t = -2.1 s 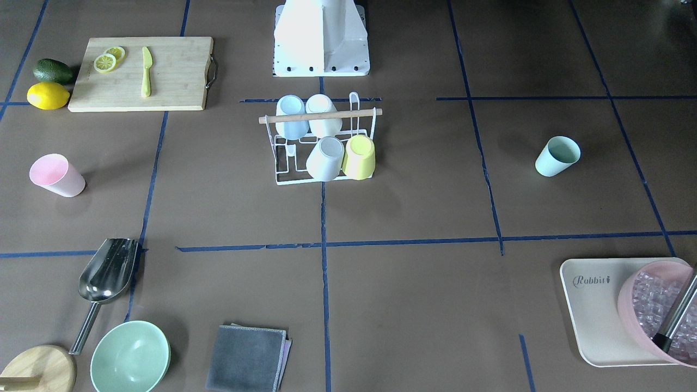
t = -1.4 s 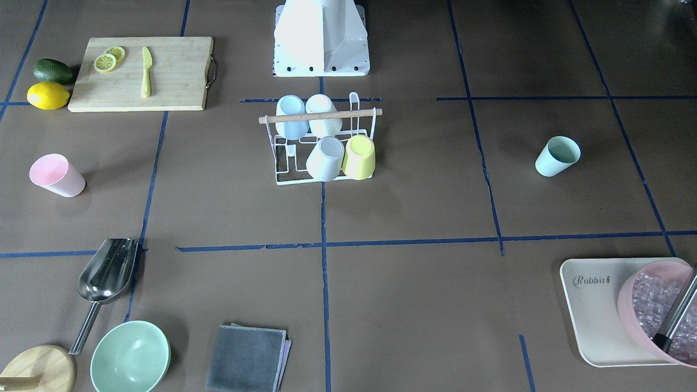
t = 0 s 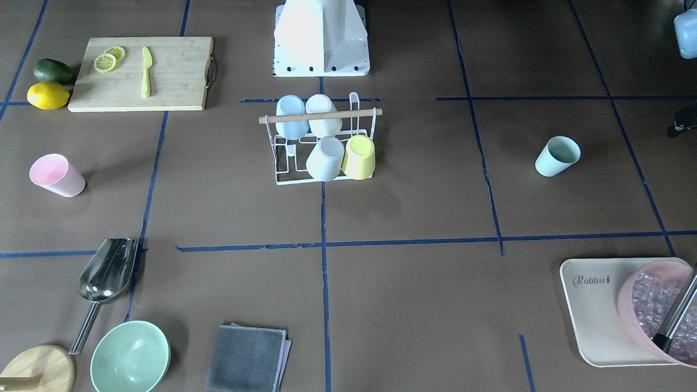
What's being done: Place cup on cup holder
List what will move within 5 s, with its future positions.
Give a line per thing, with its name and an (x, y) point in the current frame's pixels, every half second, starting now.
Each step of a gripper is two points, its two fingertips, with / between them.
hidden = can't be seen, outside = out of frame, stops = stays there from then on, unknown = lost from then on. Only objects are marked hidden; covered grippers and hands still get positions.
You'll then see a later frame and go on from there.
robot's left gripper: outside/(669, 135) (666, 150)/(619, 141) (616, 166)/(572, 156) (594, 181)/(553, 172) (582, 180)/(543, 172) (571, 177)/(533, 169) (561, 172)/(524, 165) (561, 167)/(525, 160) (562, 162)/(527, 156) (561, 155)/(526, 149) (562, 150)/(527, 146)
robot's right gripper: outside outside (2, 226)/outside (32, 216)/outside (43, 208)/(4, 210) (65, 198)/(26, 199) (77, 191)/(39, 191) (82, 184)/(44, 186) (78, 179)/(41, 184) (82, 177)/(45, 182) (84, 174)/(47, 180)

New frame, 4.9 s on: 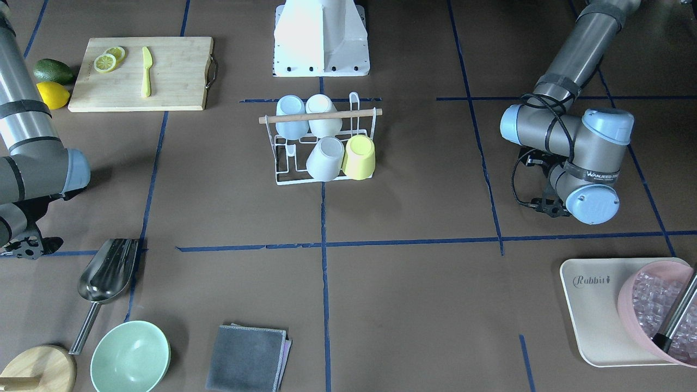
pink cup: hidden hidden hidden hidden hidden hidden hidden (11, 240) (11, 244) (10, 251) (38, 230)
mint green cup: hidden hidden hidden hidden (554, 145) (530, 157) (498, 158) (465, 157) (441, 135) (425, 97) (401, 63)
robot's left gripper: (562, 151)/(527, 146) (562, 149)/(528, 145) (556, 146)/(532, 142) (558, 145)/(533, 141) (559, 151)/(533, 144) (532, 171)/(507, 156) (509, 194)/(486, 172) (465, 195)/(446, 168) (437, 160)/(421, 130) (421, 125)/(406, 98) (380, 69)/(367, 45)
robot's right gripper: (83, 175)/(47, 181) (82, 173)/(51, 177) (71, 176)/(43, 180) (32, 185)/(0, 190) outside outside (6, 215)/outside (25, 221)/(2, 257) (23, 236)/outside (23, 239)/outside (107, 206)/(75, 244)

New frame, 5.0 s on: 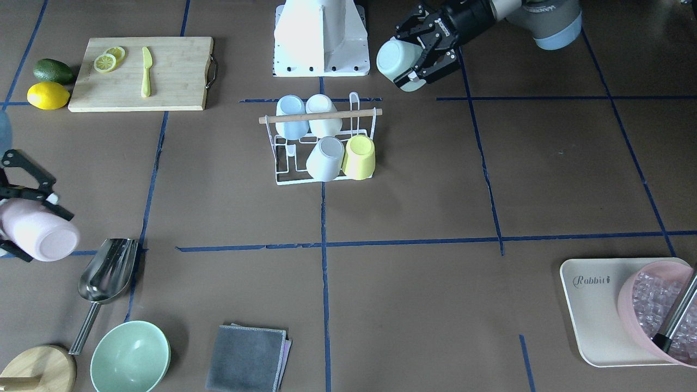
pink cup: (38, 230) (128, 197) (218, 164) (263, 147) (296, 134) (298, 132) (300, 131) (300, 131) (297, 133) (295, 135) (290, 144)
mint green cup: (401, 63) (389, 52) (378, 41) (365, 63) (355, 79) (357, 83) (358, 86) (358, 92) (358, 101) (357, 109) (356, 109)
robot's left gripper: (380, 69)/(367, 45) (368, 45)/(356, 22) (364, 65)/(351, 43) (347, 86)/(334, 65) (347, 98)/(334, 77) (348, 102)/(335, 81) (349, 106)/(337, 86) (356, 107)/(338, 79) (359, 102)/(339, 72) (381, 69)/(353, 40) (417, 71)/(384, 45)
robot's right gripper: (107, 206)/(75, 244) (200, 165)/(180, 201) (251, 145)/(238, 179) (298, 125)/(291, 155) (316, 115)/(312, 144) (318, 115)/(315, 143) (316, 116)/(313, 144) (316, 117)/(313, 145) (314, 119)/(311, 146) (308, 120)/(305, 147) (298, 118)/(293, 155)

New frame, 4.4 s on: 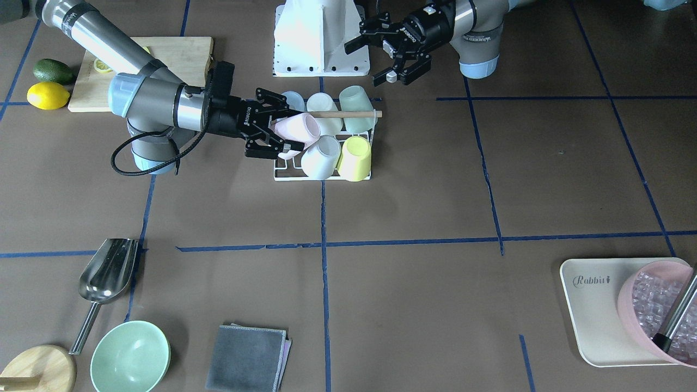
pink cup: (295, 134) (291, 143) (287, 152) stops
robot's left gripper: (377, 74)/(349, 44) (413, 68)/(381, 41) (448, 91)/(410, 67) (489, 111)/(446, 93) (533, 127)/(490, 111) (592, 132)/(546, 121) (635, 140)/(591, 138) outside/(662, 136) outside stops
robot's right gripper: (308, 120)/(305, 147) (300, 119)/(295, 153) (289, 127)/(281, 165) (276, 153)/(261, 198) (274, 194)/(250, 237) (248, 220)/(215, 257) (214, 236)/(174, 261) (171, 244)/(124, 259) (136, 237)/(87, 248) (37, 233)/outside outside

